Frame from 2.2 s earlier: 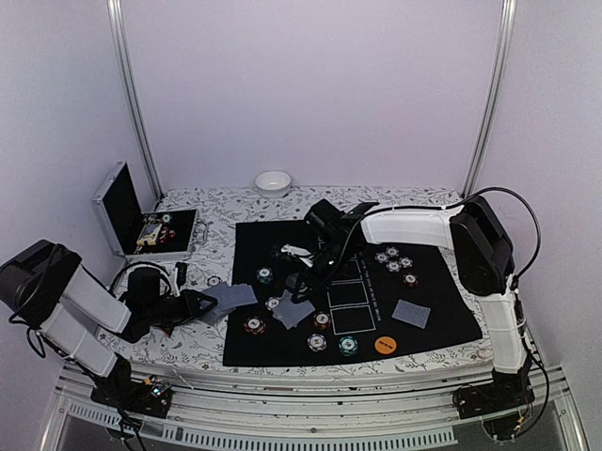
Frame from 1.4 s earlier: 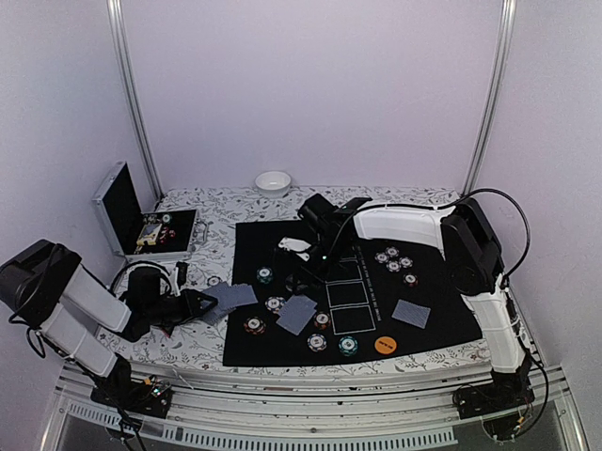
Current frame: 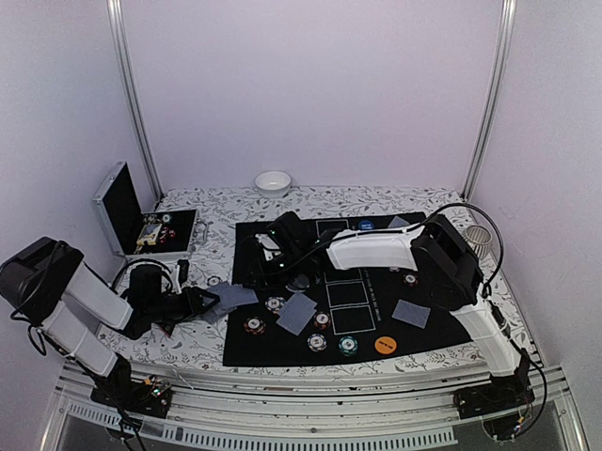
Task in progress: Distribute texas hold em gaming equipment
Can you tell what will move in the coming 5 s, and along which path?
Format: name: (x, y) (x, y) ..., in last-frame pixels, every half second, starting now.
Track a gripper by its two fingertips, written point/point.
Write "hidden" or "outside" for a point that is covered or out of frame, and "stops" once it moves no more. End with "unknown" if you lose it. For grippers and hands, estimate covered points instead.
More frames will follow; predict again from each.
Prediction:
deck of blue-backed cards: (218, 302) (218, 301) (218, 301) (212, 283) (206, 268) (209, 265) (211, 265) (213, 265) (216, 262) (218, 258) (219, 258)
blue-backed playing card: (238, 296) (236, 296) (234, 296) (225, 281) (216, 268) (221, 265) (225, 265) (228, 265) (233, 261) (236, 256) (238, 255)
left gripper: (220, 298)/(218, 302) (221, 297)/(219, 301) (222, 296)/(220, 300) (213, 279)/(213, 283) (204, 264)/(206, 268) (211, 259)/(212, 263) (212, 258)/(213, 263) (213, 259)/(214, 263) (214, 262)/(214, 267) (215, 267)/(215, 272) (215, 267)/(215, 272)
right gripper: (250, 275)/(255, 287) (239, 284)/(242, 292) (232, 290)/(233, 296) (231, 277)/(232, 283) (227, 262)/(229, 268) (214, 268)/(217, 274) (218, 265)/(221, 270) (224, 262)/(225, 267) (228, 259)/(230, 263) (232, 253)/(234, 257) (234, 252)/(236, 257)

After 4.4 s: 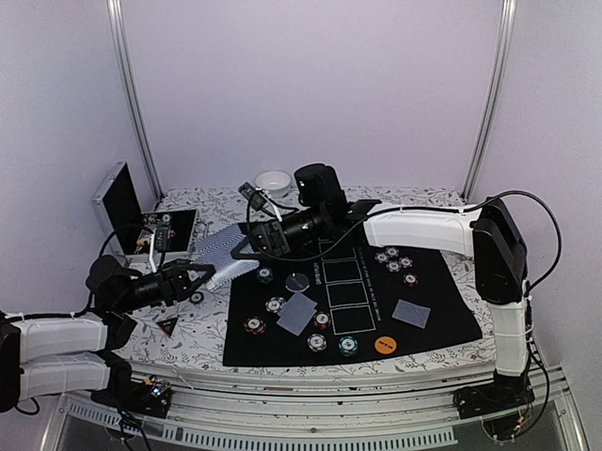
deck of blue-backed cards: (218, 258) (219, 258) (220, 258) (221, 255) (222, 251) stops
blue-backed playing card: (236, 256) (238, 255) (240, 255) (242, 253) (242, 249) (241, 246) (241, 244) (240, 242) (241, 243) (244, 251) (248, 259)
left gripper: (214, 267)/(214, 272) (215, 267)/(215, 272) (215, 268)/(215, 272) (217, 265)/(217, 270) (218, 262)/(218, 267) (219, 260)/(219, 265) stops
right gripper: (231, 253)/(233, 257) (234, 252)/(235, 257) (236, 252)/(238, 257) (238, 249)/(239, 254) (238, 245)/(240, 249) (238, 242)/(239, 246) (237, 239)/(239, 244) (236, 236)/(238, 241) (233, 239)/(234, 244) (231, 249)/(233, 253) (232, 255)/(234, 259)

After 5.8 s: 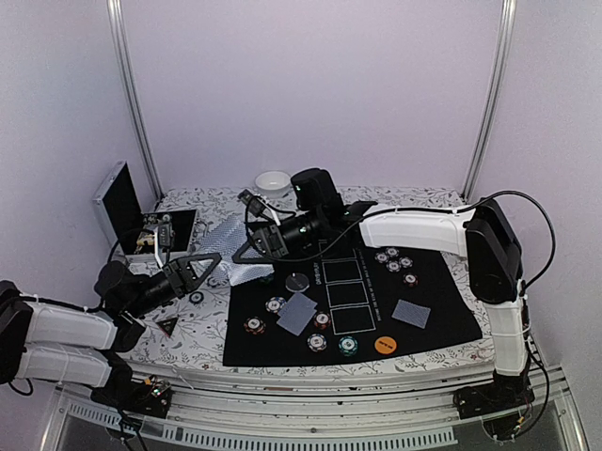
deck of blue-backed cards: (223, 250) (227, 261) (230, 272) (230, 280) (225, 283) (219, 282) (215, 280) (215, 282) (213, 282) (211, 272) (209, 264)
blue-backed playing card: (248, 263) (255, 276) (262, 288) (266, 297) (269, 303) (289, 277) (352, 218) (403, 213) (404, 226) stops
blue-backed playing card: (234, 255) (239, 267) (244, 279) (245, 287) (240, 289) (233, 287) (230, 285) (228, 287) (227, 286) (225, 278) (224, 270)
left gripper: (221, 255)/(221, 259) (224, 265)/(224, 269) (228, 274)/(227, 279) (228, 281)/(227, 286) (221, 284)/(221, 288) (213, 284)/(213, 287) (210, 283)/(210, 286) (209, 284)/(209, 288) (208, 283)/(208, 287) (205, 275)/(205, 280) (202, 268)/(203, 273)
right gripper: (232, 257)/(234, 262) (240, 270)/(242, 274) (248, 282)/(250, 286) (254, 291)/(255, 295) (258, 296)/(259, 299) (281, 267)/(283, 271) (347, 208)/(349, 212) (401, 204)/(403, 208) (395, 215)/(398, 219) (339, 210)/(343, 217) (284, 212)/(290, 219)

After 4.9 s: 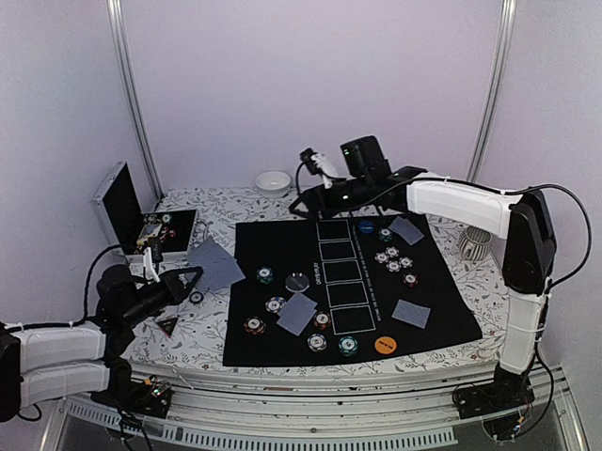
deck of blue-backed cards: (210, 264) (207, 262) (208, 261) (208, 265) (207, 278) (207, 287) (207, 282) (206, 279) (206, 275) (209, 264) (212, 253)
blue-backed playing card: (224, 271) (222, 268) (222, 268) (222, 271) (226, 279) (261, 261) (328, 238) (376, 281) (411, 312) stops
blue-backed three of diamonds card: hidden hidden hidden hidden hidden (212, 288) (211, 282) (210, 279) (211, 275) (217, 266) (223, 256)
left gripper: (202, 269)/(203, 273) (200, 266)/(202, 271) (201, 267)/(202, 271) (202, 271)/(203, 275) (204, 282)/(204, 286) (204, 290)/(204, 294) (202, 285)/(202, 289) (200, 283)/(201, 286) (200, 279)/(201, 283) (202, 269)/(203, 274) (204, 260)/(206, 265)
right gripper: (289, 207)/(294, 214) (248, 252)/(252, 259) (238, 271)/(240, 277) (235, 273)/(237, 278) (238, 278)/(240, 282) (272, 262)/(273, 266) (340, 240)/(343, 246) (386, 280)/(394, 292) (410, 303)/(424, 324) (334, 269)/(346, 286) (257, 235)/(267, 248)

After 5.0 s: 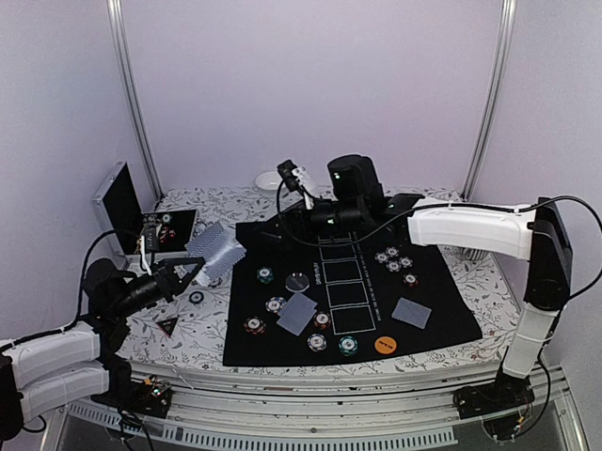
deck of blue-backed cards: (213, 252) (216, 256) (216, 258) (216, 260) (224, 265) (221, 262) (218, 260) (217, 259) (219, 261) (218, 272) (219, 282)
blue-backed three of diamonds card: (224, 256) (230, 257) (228, 258) (228, 260) (236, 265) (233, 262) (229, 259) (227, 258) (231, 259) (231, 269) (231, 278)
left gripper: (204, 259)/(206, 264) (212, 263)/(213, 268) (212, 263)/(213, 268) (213, 264)/(214, 269) (217, 269)/(217, 274) (216, 267)/(216, 272) (215, 265)/(215, 269) (215, 263)/(215, 268) (216, 265)/(216, 269) (216, 274)/(216, 278) (215, 283)/(215, 287)
right gripper: (250, 232)/(261, 244) (232, 251)/(235, 256) (232, 251)/(237, 259) (232, 249)/(239, 260) (240, 237)/(247, 250) (235, 247)/(241, 257) (231, 257)/(235, 264) (226, 264)/(228, 270) (232, 258)/(234, 264) (233, 266)/(235, 271) (233, 274)/(235, 278)

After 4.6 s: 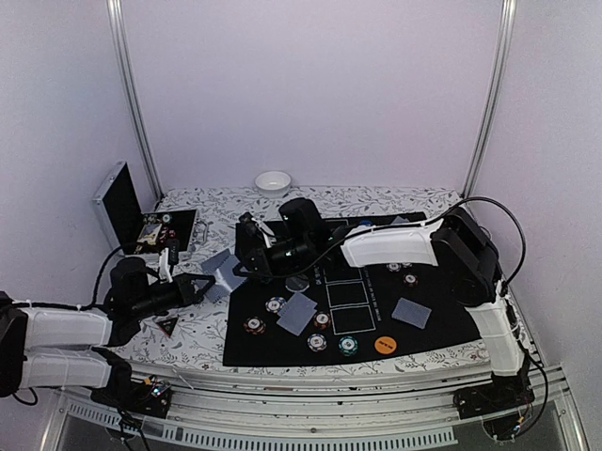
deck of blue-backed cards: (218, 276) (219, 284) (219, 292) (220, 296) (222, 296) (222, 293) (222, 293) (222, 293) (221, 292) (220, 292) (218, 283)
blue-backed three of diamonds card: (231, 273) (231, 279) (231, 285) (233, 271) (261, 255) (337, 272) (379, 309) (368, 312) (356, 315) stops
left gripper: (215, 278)/(215, 282) (215, 285)/(215, 289) (215, 293)/(214, 297) (215, 297)/(214, 301) (215, 298)/(214, 302) (215, 295)/(214, 299) (215, 295)/(214, 299) (215, 295)/(214, 299) (215, 295)/(214, 299) (214, 294)/(213, 298) (211, 285)/(211, 289)
right gripper: (232, 270)/(234, 274) (233, 275)/(235, 279) (234, 281)/(236, 284) (237, 266)/(239, 270) (265, 249)/(267, 253) (340, 267)/(343, 270) (375, 307)/(380, 307) (361, 312)/(365, 310) (347, 316)/(351, 314) (340, 320)/(351, 314) (320, 309)/(340, 302)

